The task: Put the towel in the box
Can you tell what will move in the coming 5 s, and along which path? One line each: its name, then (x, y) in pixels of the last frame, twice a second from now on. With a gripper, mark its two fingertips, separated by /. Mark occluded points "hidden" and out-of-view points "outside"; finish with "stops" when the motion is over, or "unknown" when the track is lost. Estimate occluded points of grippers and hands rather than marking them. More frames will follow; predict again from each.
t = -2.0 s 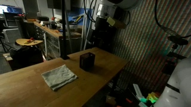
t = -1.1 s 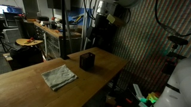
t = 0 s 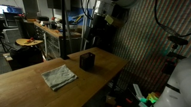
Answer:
gripper: (97, 45)/(88, 46) (88, 40)/(78, 43) (72, 34)/(61, 39) (58, 33)/(46, 38) (57, 44)/(47, 50) (56, 54)/(48, 61) (61, 62)/(55, 69) (63, 67)/(58, 74) (64, 70)/(59, 76) (63, 73)/(58, 79) (60, 78)/(57, 82)

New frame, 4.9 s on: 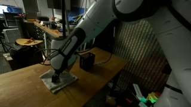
light grey towel: (58, 80) (55, 81) (58, 65) (67, 61) (77, 56) (86, 52) (86, 55) (86, 56) (86, 56) stops
gripper: (60, 77)/(58, 81) (56, 76)/(54, 78) (59, 61)/(57, 63) (73, 48)/(72, 49) (85, 47)/(84, 47) (89, 50)/(87, 50) (88, 55)/(87, 56) (88, 57)/(87, 57) (88, 58)/(86, 58) (90, 55)/(88, 56) (89, 54)/(88, 54)

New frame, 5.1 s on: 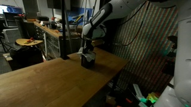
gripper: (88, 55)/(87, 55) (86, 56)/(85, 56) (86, 56)/(85, 57) (89, 55)/(85, 57) (90, 50)/(84, 53) (89, 46)/(84, 48) (86, 47)/(83, 49) (87, 50)/(86, 50) (87, 52)/(86, 52) (85, 54)/(85, 55) (85, 56)/(84, 57)

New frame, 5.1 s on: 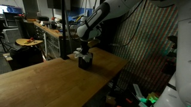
light grey towel: (84, 56) (80, 58) (80, 59) (81, 58) stops
gripper: (85, 57)/(84, 57) (83, 62)/(82, 62) (81, 65)/(81, 66) (82, 64)/(82, 65) (84, 58)/(83, 58) (85, 55)/(84, 55) (85, 49)/(84, 49) (84, 47)/(82, 48) (83, 45)/(77, 47) (80, 46)/(74, 48) (78, 48)/(72, 51)

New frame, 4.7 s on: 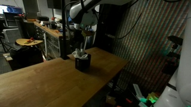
light grey towel: (81, 56) (81, 56) (81, 56) (81, 56) (81, 56) (81, 57) (82, 57) (83, 57) (83, 58) (84, 60) (84, 62)
gripper: (79, 47)/(72, 49) (79, 49)/(72, 52) (79, 49)/(73, 51) (79, 48)/(73, 51) (80, 49)/(75, 53) (79, 51)/(76, 53) (80, 52)/(79, 53) (82, 53)/(81, 54) (83, 53)/(82, 54) (85, 57)/(84, 58) (86, 62)/(85, 62)

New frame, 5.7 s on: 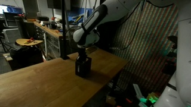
gripper: (82, 65)/(81, 66) (82, 67)/(80, 68) (83, 65)/(80, 67) (85, 59)/(80, 62) (86, 55)/(80, 58) (84, 55)/(82, 56) (84, 56)/(83, 56) (83, 60)/(82, 60) (84, 58)/(83, 59) (84, 59)/(83, 59) (83, 63)/(82, 64)

